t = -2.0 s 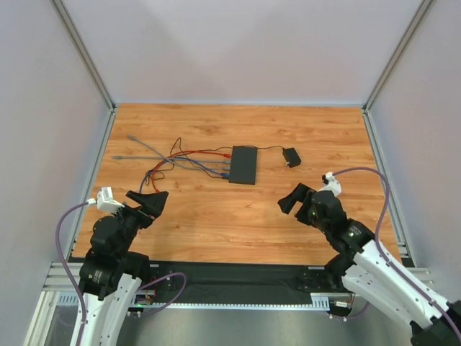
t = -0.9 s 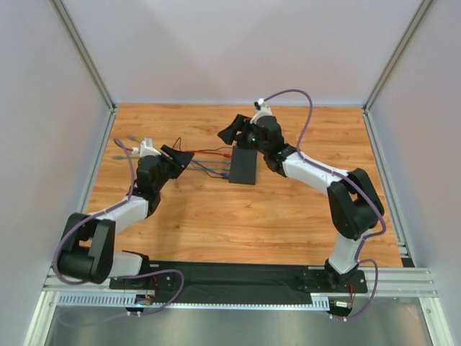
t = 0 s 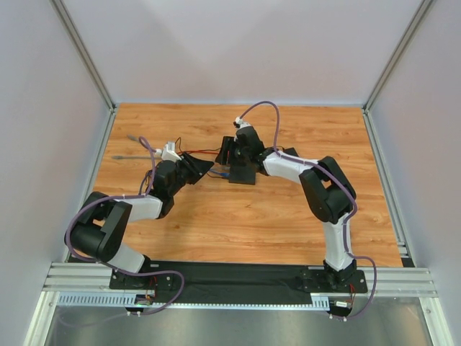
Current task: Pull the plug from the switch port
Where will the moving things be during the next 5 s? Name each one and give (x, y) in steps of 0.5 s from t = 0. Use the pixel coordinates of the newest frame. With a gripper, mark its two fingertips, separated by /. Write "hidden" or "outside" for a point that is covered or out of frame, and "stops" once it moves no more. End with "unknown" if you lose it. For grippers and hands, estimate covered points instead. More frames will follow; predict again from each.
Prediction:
robot's left gripper: (209, 166)/(213, 163) (211, 168)/(214, 166) (208, 174)/(210, 171) (210, 178)/(212, 176) (219, 181)/(221, 178) (225, 181)/(226, 179) (227, 180)/(228, 178) (227, 177)/(228, 174) (230, 174)/(230, 173) stops
robot's right gripper: (217, 159)/(228, 160) (223, 160)/(235, 161) (225, 160)/(239, 158) (233, 162)/(248, 160) (234, 165)/(250, 162) (235, 167)/(251, 164) (230, 167)/(246, 165) (231, 166)/(247, 164) (231, 164)/(245, 162) (235, 164)/(249, 160) (235, 164)/(249, 160)

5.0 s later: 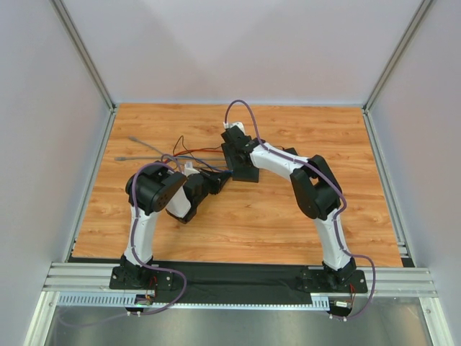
thin black power cord: (194, 151) (194, 152) (194, 153) (195, 153) (195, 153) (195, 153) (194, 153) (192, 152) (189, 153) (186, 153) (183, 154)
robot's left gripper: (230, 174)/(230, 174) (225, 176)/(225, 176) (224, 177)/(224, 177) (226, 178)/(226, 178) (226, 177)/(226, 177) (226, 177)/(226, 177) (222, 175)/(222, 175) (216, 163)/(216, 163) (188, 141)/(188, 141) (163, 157)/(163, 157) (130, 202)/(134, 194)
robot's right gripper: (235, 165)/(250, 160) (234, 165)/(249, 160) (233, 163)/(249, 157) (232, 168)/(249, 160) (228, 175)/(245, 166) (231, 176)/(246, 167) (233, 178)/(248, 168) (233, 178)/(248, 167) (234, 175)/(250, 166) (241, 174)/(259, 170) (244, 167)/(262, 164)

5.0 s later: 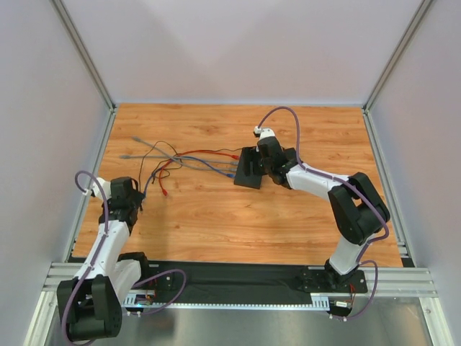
robot's left gripper: (129, 205)/(136, 194) (159, 173)/(168, 165) (208, 185)/(216, 175) (223, 182)/(227, 174) (230, 179)/(233, 172) (233, 178)/(234, 173) stops
robot's right gripper: (244, 167)/(262, 164) (243, 167)/(261, 165) (243, 169)/(261, 167) (243, 170)/(260, 167) (241, 168)/(258, 165) (241, 168)/(258, 165) (241, 167)/(258, 164) (241, 167)/(258, 164) (239, 167)/(257, 163) (234, 169)/(251, 162) (237, 170)/(254, 162)

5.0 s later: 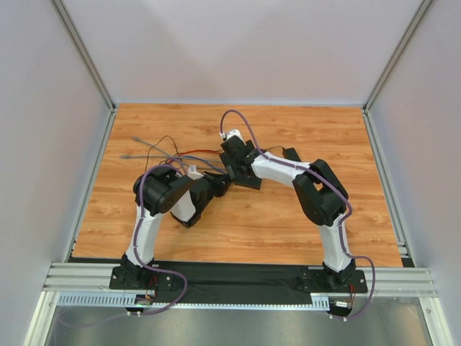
blue ethernet cable: (182, 157) (182, 157) (179, 156) (169, 156) (156, 155) (158, 157) (179, 163) (183, 163) stops
robot's left gripper: (233, 175)/(233, 175) (231, 176)/(232, 176) (226, 173)/(226, 173) (215, 174)/(216, 174) (164, 162)/(164, 162) (135, 199)/(140, 188) (164, 173)/(170, 166) (215, 166)/(219, 163) (235, 174)/(238, 171) (237, 176)/(241, 172) (239, 176)/(243, 170)
robot's right gripper: (237, 171)/(254, 162) (236, 172)/(253, 163) (239, 171)/(256, 163) (239, 171)/(256, 163) (239, 171)/(256, 163) (239, 171)/(256, 163) (239, 171)/(256, 163) (242, 174)/(260, 168) (246, 169)/(265, 166) stops

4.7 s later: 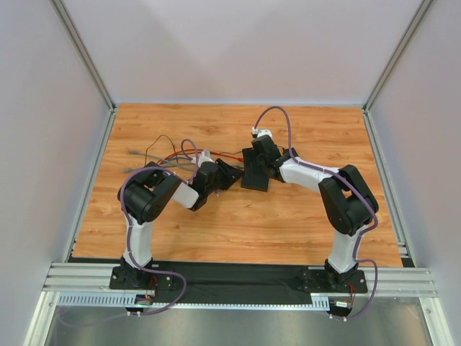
blue ethernet cable: (183, 163) (183, 163) (183, 163) (183, 163) (183, 163) (183, 163) (182, 163) (177, 164) (166, 166) stops
grey ethernet cable: (184, 166) (184, 166) (184, 166) (184, 166) (184, 166) (184, 166) (181, 165) (173, 162) (156, 154) (150, 151) (148, 149)
robot's left gripper: (239, 176)/(243, 172) (238, 175)/(241, 170) (239, 174)/(241, 170) (239, 174)/(241, 170) (240, 172)/(240, 171) (240, 172)/(240, 171) (239, 171)/(239, 171) (226, 170)/(226, 170) (196, 167)/(196, 167) (166, 182)/(174, 175) (184, 163)/(194, 159)

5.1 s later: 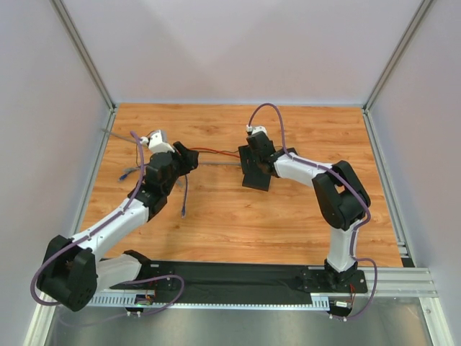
robot's left gripper: (186, 156)/(196, 152) (189, 148)/(205, 140) (222, 145)/(236, 137) (236, 170)/(247, 162) (237, 173)/(244, 163) (242, 172)/(246, 162) (244, 170)/(247, 162) (245, 169)/(247, 160) (244, 167)/(245, 163) stops
robot's right gripper: (246, 167)/(264, 163) (247, 163)/(266, 161) (248, 137)/(267, 138) (256, 149)/(275, 149) (258, 154)/(277, 154) (257, 154)/(276, 153) (258, 156)/(277, 154) (257, 157)/(275, 155) (257, 157)/(275, 155) (257, 157)/(275, 155) (249, 156)/(267, 152)

